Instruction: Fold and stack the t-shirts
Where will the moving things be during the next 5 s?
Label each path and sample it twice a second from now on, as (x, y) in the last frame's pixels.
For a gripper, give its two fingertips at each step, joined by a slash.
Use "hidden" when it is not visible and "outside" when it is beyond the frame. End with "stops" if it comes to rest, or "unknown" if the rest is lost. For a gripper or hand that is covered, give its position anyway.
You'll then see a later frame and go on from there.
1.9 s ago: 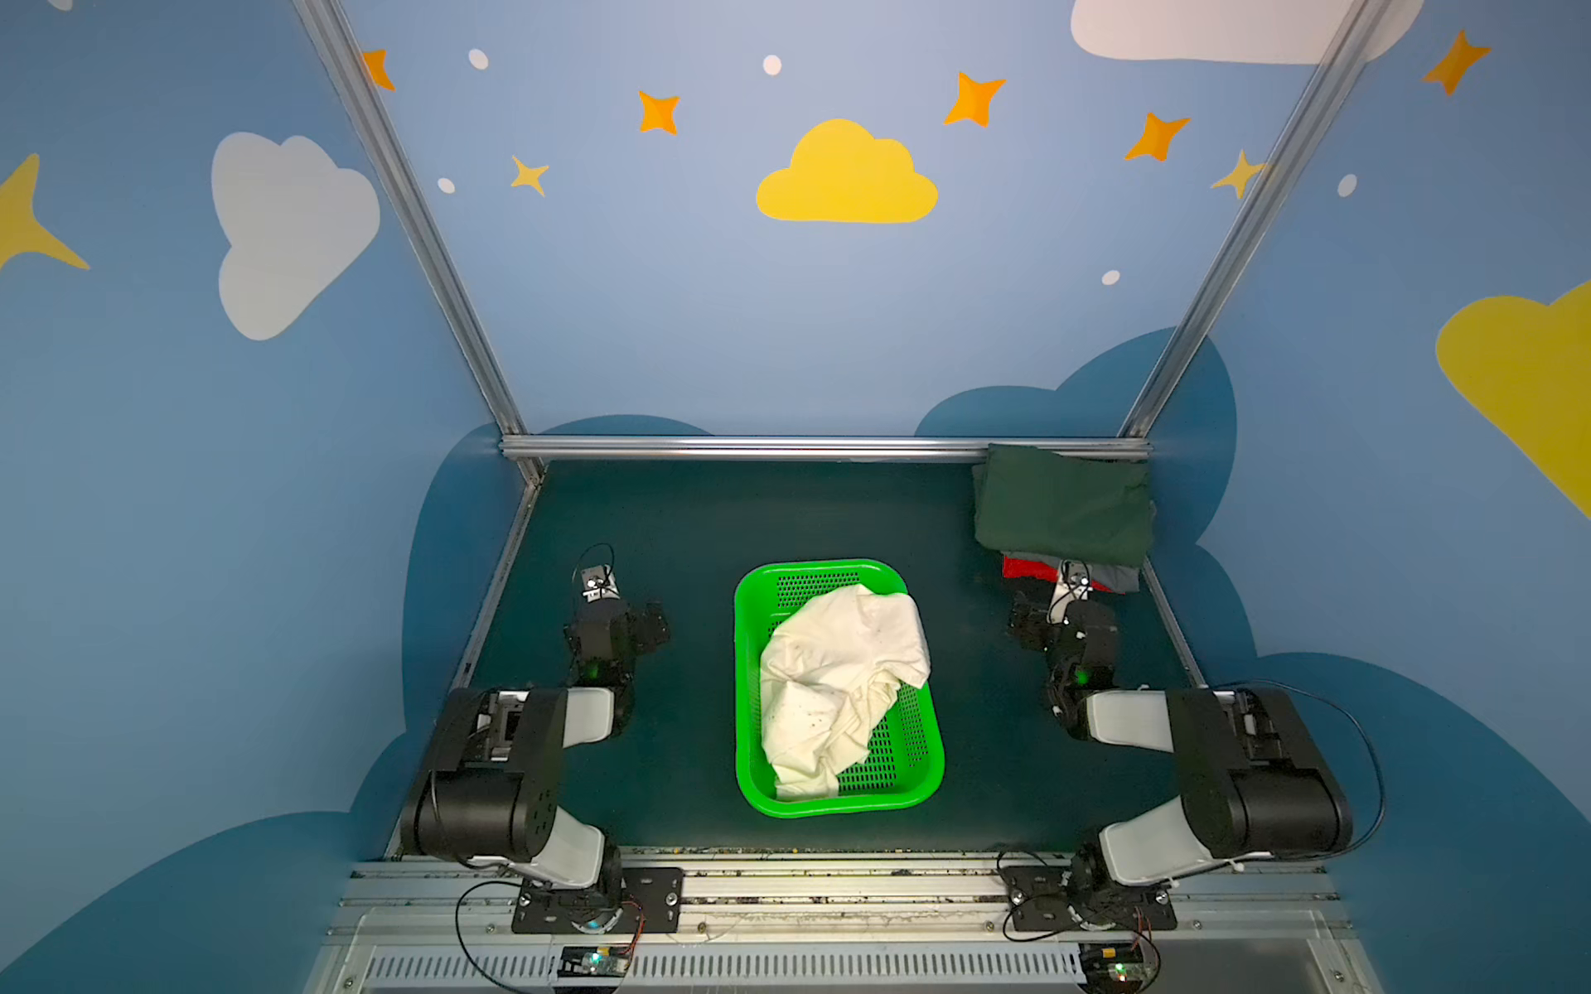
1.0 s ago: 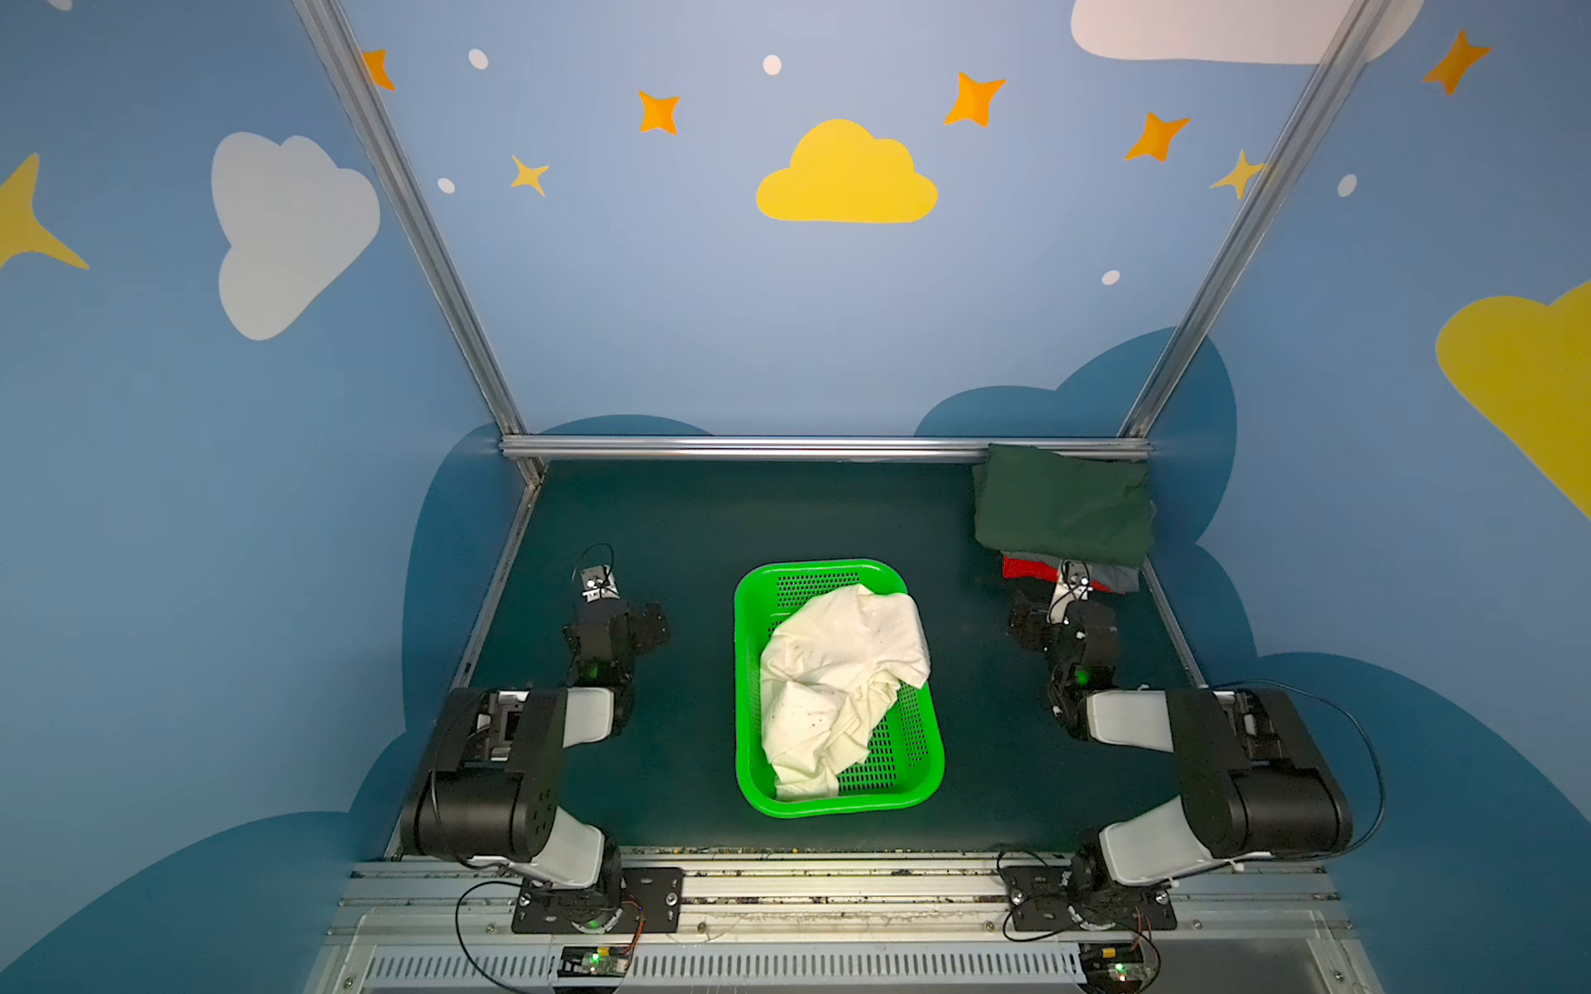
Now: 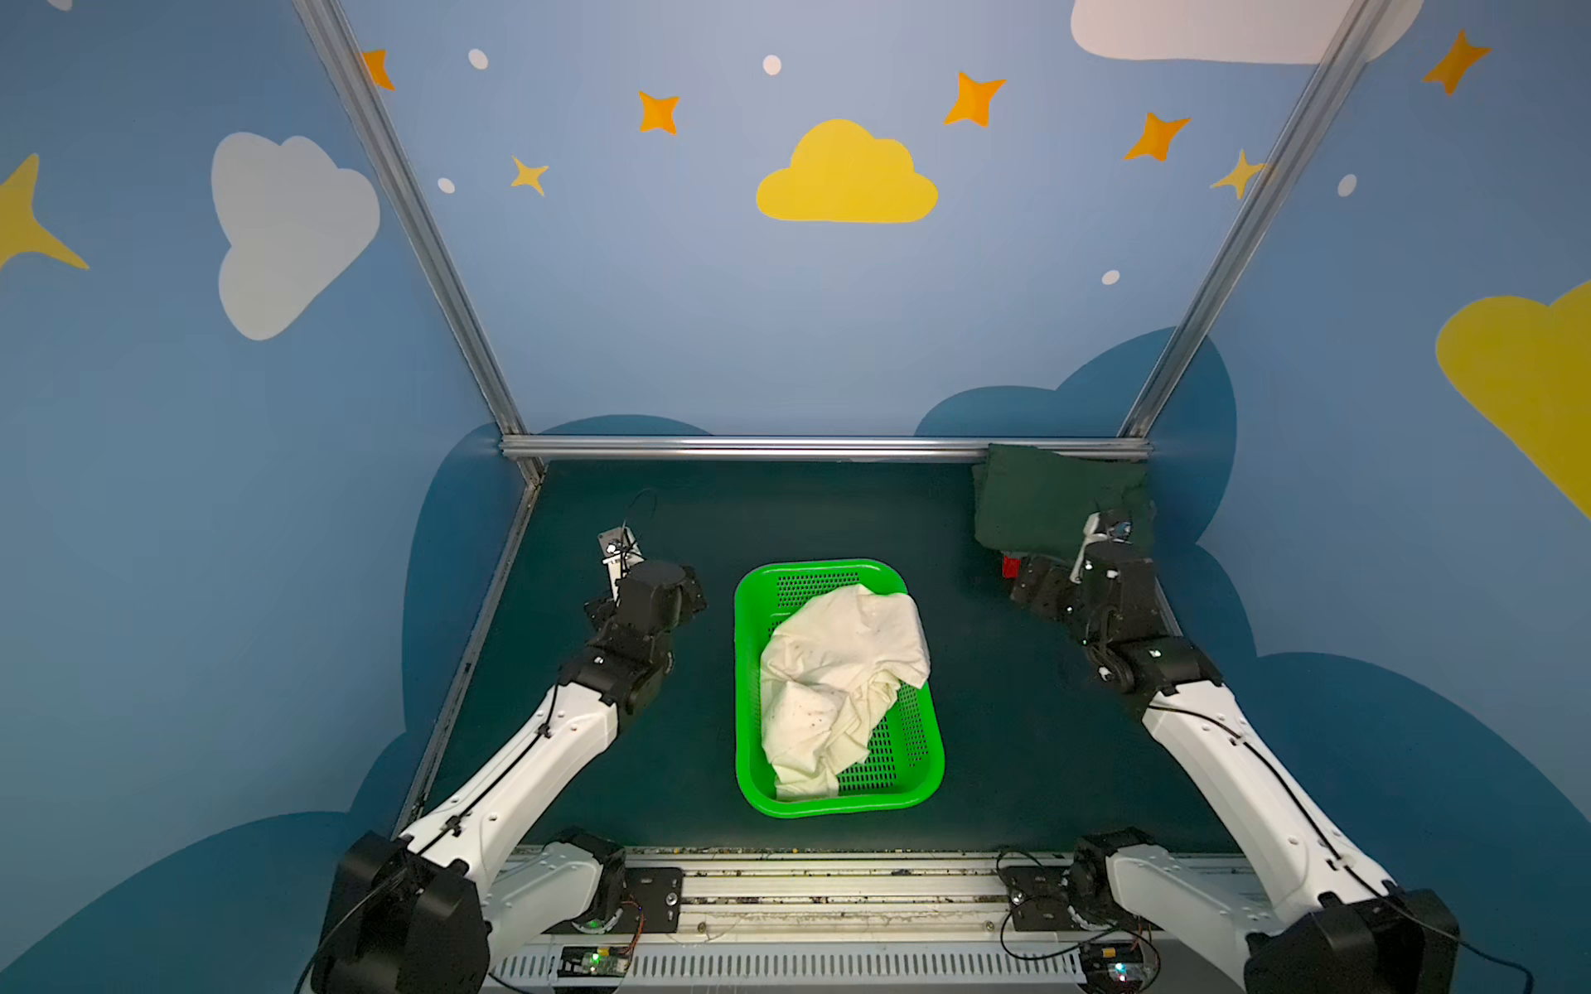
white t-shirt with robot arm print: (835, 681) (835, 681) (833, 686) (827, 675) (845, 637) (958, 591) (1030, 628) (1043, 676) (1049, 698) (1028, 701) (1008, 704)
green plastic basket: (838, 686) (838, 686) (843, 686) (846, 689) (848, 691) (848, 691) (848, 691) (848, 691) (843, 691) (768, 666) (694, 641)
robot's left gripper: (614, 590)/(677, 566) (627, 630)/(688, 604) (617, 644)/(677, 617) (615, 644)/(676, 616) (628, 641)/(688, 615) (691, 599)/(752, 582) (805, 589)/(867, 590) (867, 594)/(925, 599) (899, 648)/(935, 653) (862, 663)/(888, 667) (763, 632)/(772, 632)
robot's right gripper: (1017, 559)/(1080, 577) (854, 646)/(911, 628) (829, 681)/(883, 667) (836, 668)/(846, 667) (833, 591)/(835, 590) (1015, 492)/(1018, 493) (1087, 591)/(1090, 592) (1118, 661)/(1120, 662) (1111, 664)/(1113, 666) (1090, 677)/(1092, 678) (1083, 676)/(1085, 678)

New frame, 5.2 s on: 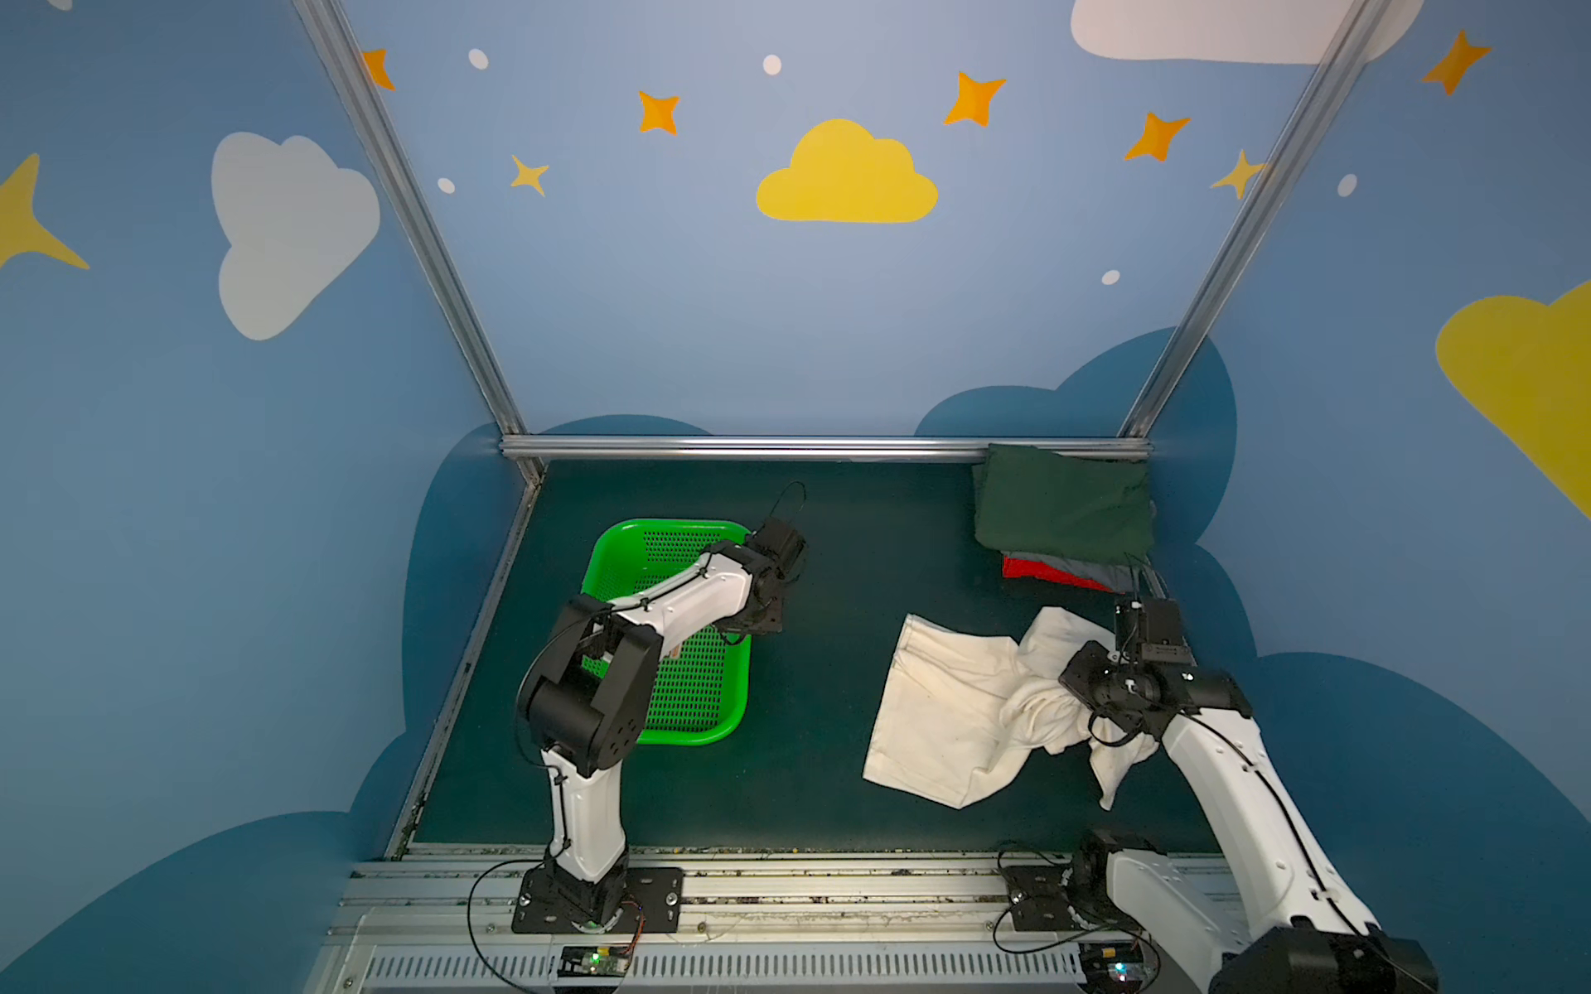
white t-shirt with robot arm print: (999, 706) (995, 707) (982, 707) (966, 703) (933, 674) (898, 637) (900, 634) (900, 634) (889, 632) (869, 631) (845, 631)
green plastic basket: (664, 631) (612, 579) (577, 546) stops
robot's left gripper: (740, 618)/(749, 619) (682, 562)/(689, 562) (651, 527)/(658, 528) (616, 511)/(665, 517) (631, 492)/(693, 490) (730, 627)/(791, 633) (828, 687)/(886, 708) (876, 721)/(915, 737) (865, 718)/(865, 718) (770, 677)/(770, 677) (749, 658)/(749, 658)
robot's right gripper: (1080, 675)/(1082, 677) (1047, 677)/(1049, 679) (1020, 675)/(1022, 676) (1004, 664)/(1005, 665) (969, 623)/(971, 624) (943, 533)/(990, 551) (1022, 606)/(1074, 634) (1063, 644)/(1113, 684) (1052, 657)/(1099, 696) (981, 672)/(1029, 700) (916, 680)/(932, 686)

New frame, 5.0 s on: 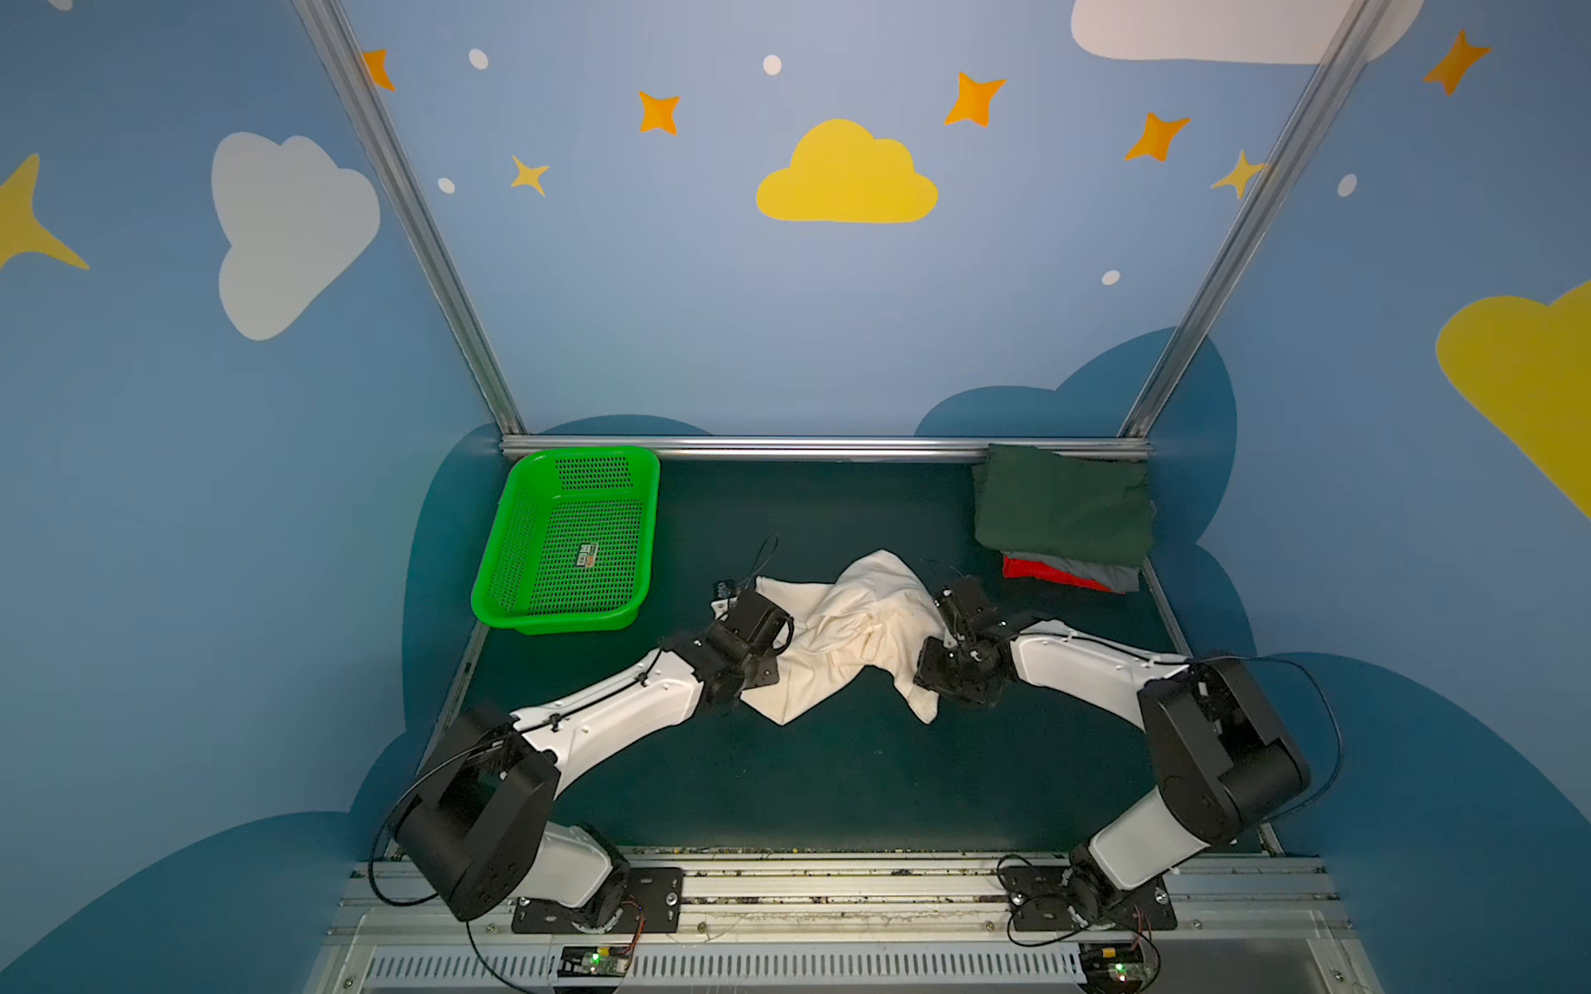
white t-shirt with robot arm print: (845, 631) (823, 624) (838, 641) (850, 578) (869, 567) (881, 604) (878, 624) stops
robot's left gripper: (749, 658)/(749, 658) (687, 618)/(687, 618) (645, 608)/(645, 608) (644, 533)/(644, 533) (626, 537)/(626, 537) (641, 572)/(641, 572) (652, 595)/(687, 575) (688, 608)/(743, 588) (741, 636)/(793, 624) (746, 639)/(799, 629) (700, 639)/(756, 624)
robot's right gripper: (916, 680)/(932, 686) (946, 622)/(946, 622) (979, 578)/(979, 578) (976, 487)/(976, 487) (1028, 475)/(1028, 475) (991, 447)/(991, 447) (925, 495)/(976, 503) (977, 575)/(1036, 594) (949, 686)/(991, 709) (941, 714)/(981, 736) (942, 716)/(943, 717)

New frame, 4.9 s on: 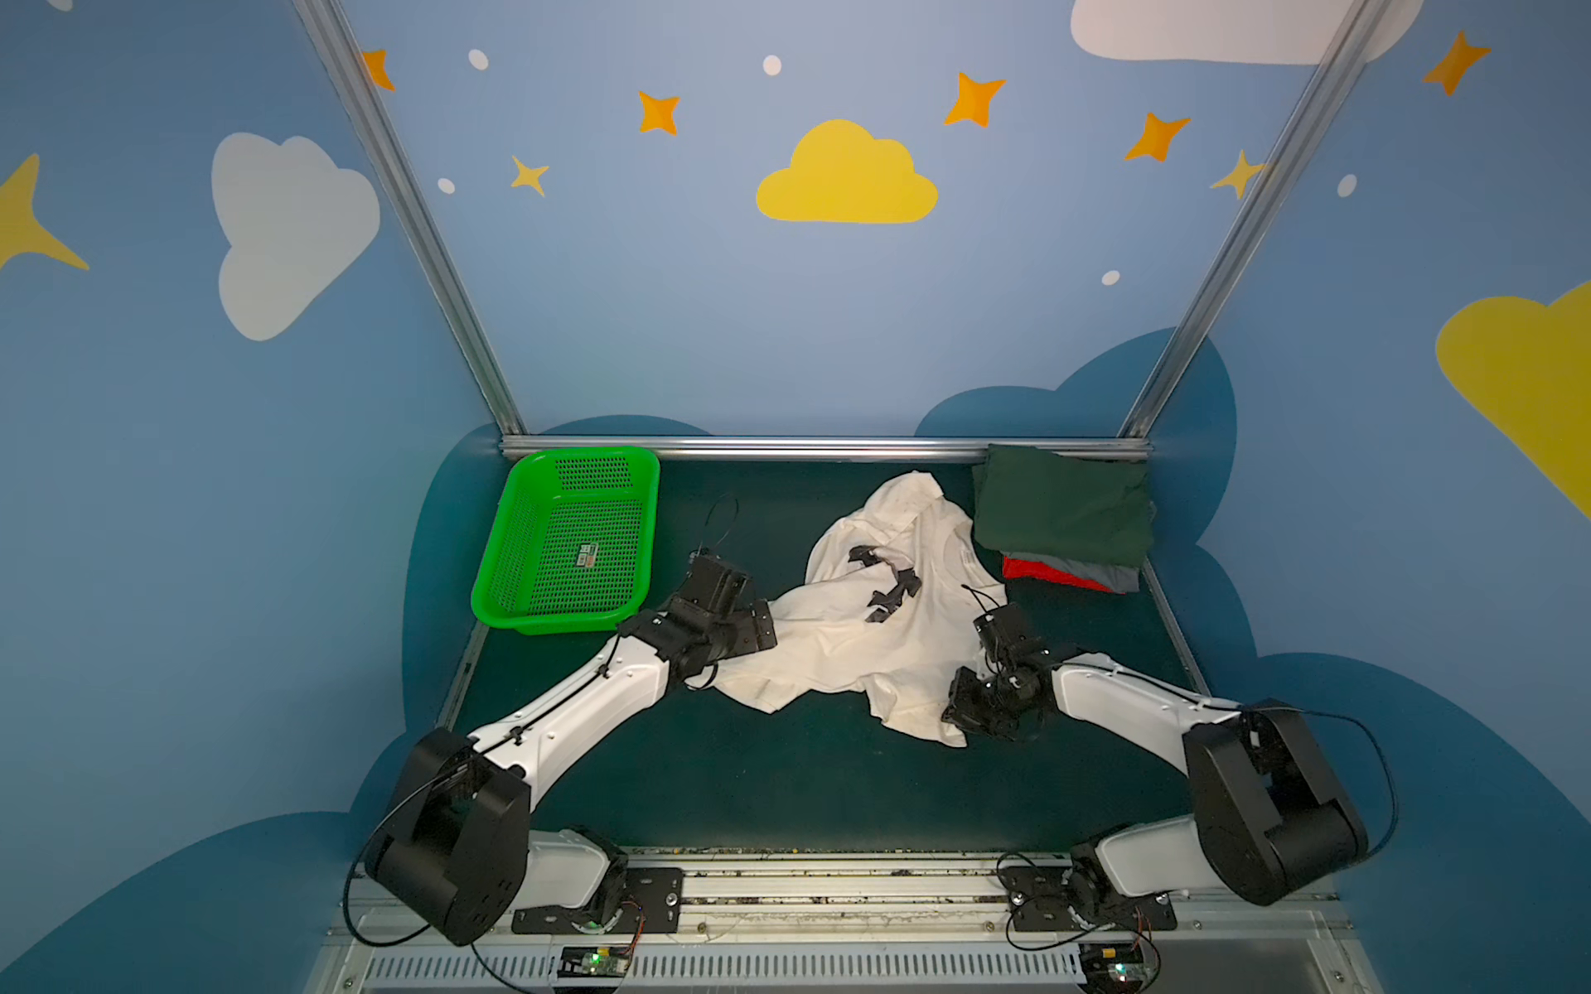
white t-shirt with robot arm print: (878, 621) (876, 618) (876, 615) (878, 614) (878, 614) (878, 614) (878, 616) (875, 614) (855, 571) (833, 532) (834, 587)
robot's left gripper: (710, 634)/(766, 620) (664, 651)/(720, 631) (650, 656)/(706, 633) (653, 671)/(709, 648) (659, 720)/(713, 694) (652, 698)/(704, 672) (672, 675)/(677, 673) (675, 644)/(675, 644) (689, 531)/(689, 531) (689, 405)/(689, 405) (669, 617)/(670, 617)
robot's right gripper: (944, 717)/(952, 721) (940, 706)/(940, 706) (991, 643)/(991, 643) (1019, 642)/(1019, 642) (1014, 646)/(1014, 646) (1014, 646)/(1014, 646) (1012, 652)/(1012, 652) (1000, 643)/(1000, 643) (973, 515)/(973, 515) (1026, 427)/(1026, 427) (1030, 656)/(1030, 656)

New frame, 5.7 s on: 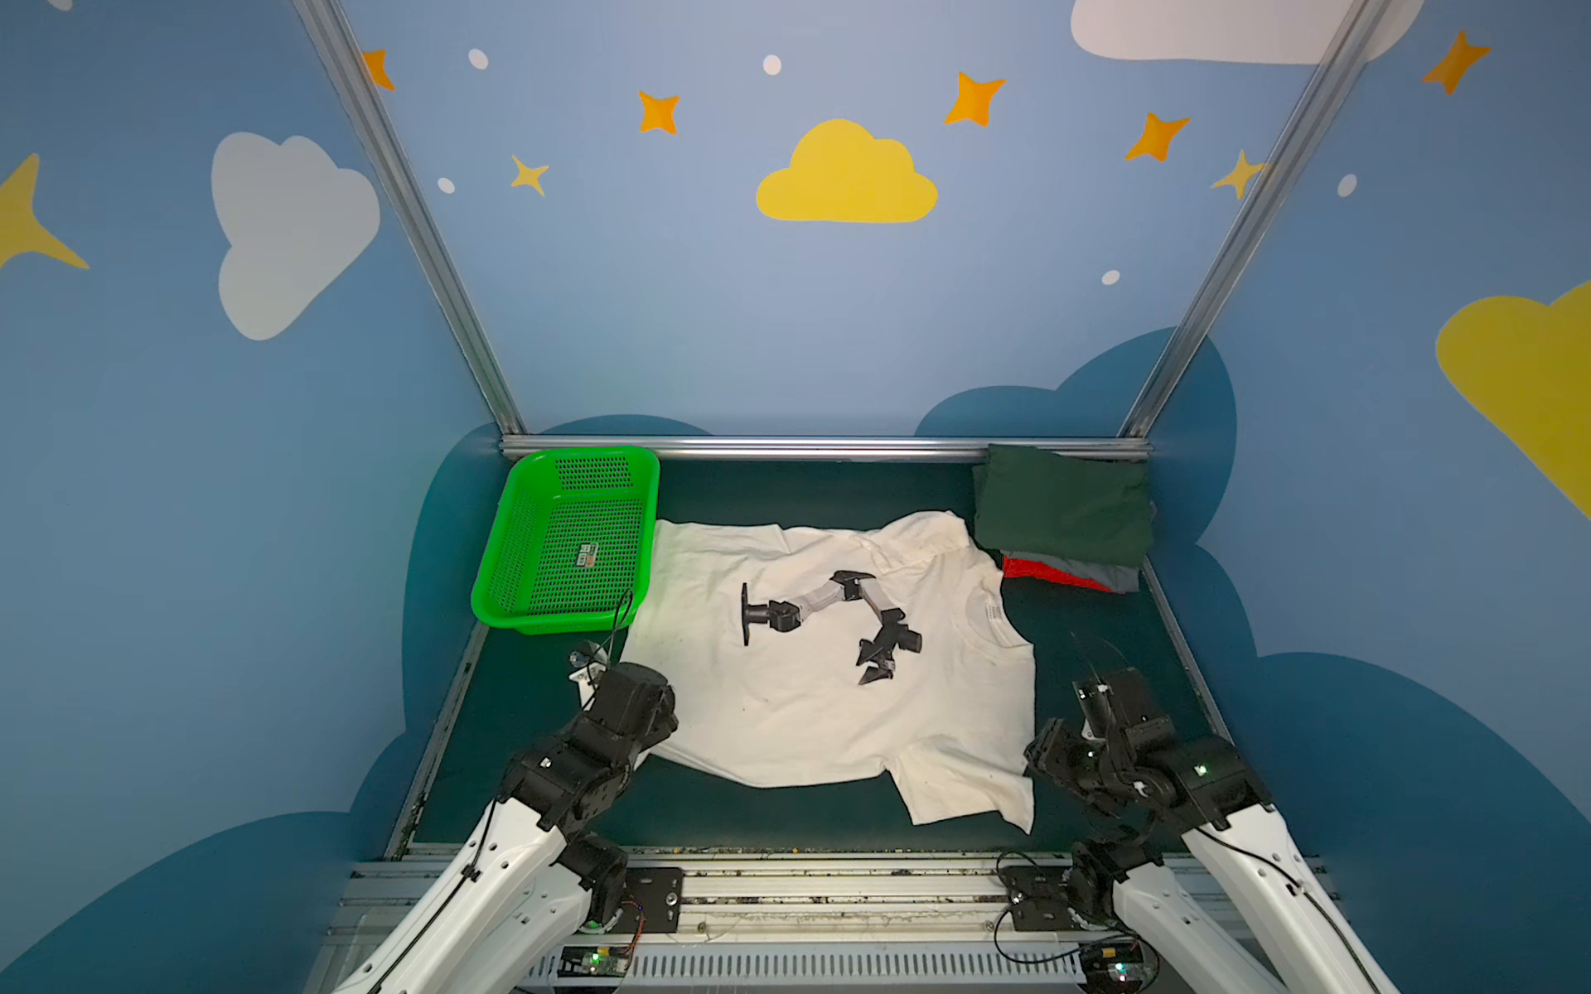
robot's left gripper: (611, 718)/(657, 694) (638, 657)/(691, 629) (667, 582)/(720, 556) (650, 582)/(703, 554) (650, 583)/(702, 555) (649, 588)/(701, 560) stops
robot's right gripper: (1024, 745)/(1062, 770) (948, 609)/(990, 631) (942, 541)/(975, 553) (948, 537)/(972, 546) (950, 537)/(973, 544) (959, 534)/(968, 536) (963, 535)/(963, 535) (958, 512)/(958, 512) (939, 529)/(973, 536) (940, 539)/(964, 544) (942, 537)/(958, 540)

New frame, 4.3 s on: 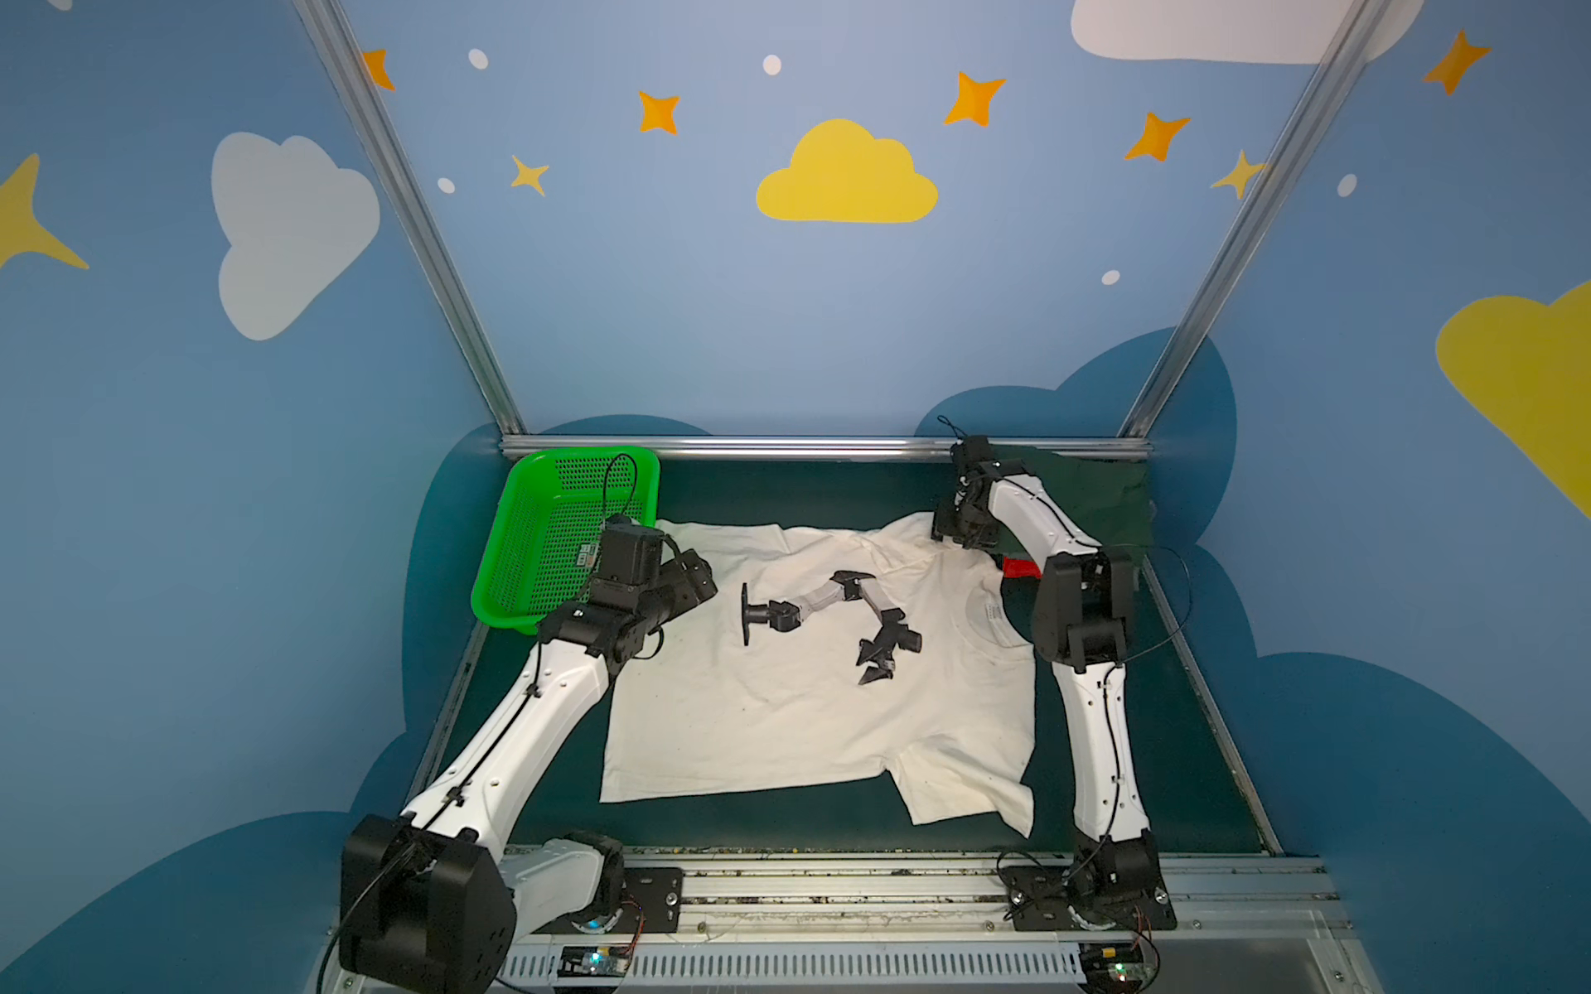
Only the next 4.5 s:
robot's left gripper: (653, 596)/(703, 568) (654, 597)/(703, 570) (654, 599)/(703, 571) (654, 598)/(703, 571) (659, 596)/(707, 568) (666, 556)/(712, 528) (681, 518)/(723, 496) (671, 516)/(714, 500) (677, 524)/(711, 513) (700, 519)/(700, 519)
robot's right gripper: (943, 539)/(974, 545) (944, 538)/(954, 540) (947, 538)/(956, 539) (952, 540)/(952, 540) (967, 531)/(967, 531) (993, 535)/(993, 535) (985, 556)/(985, 556) stops

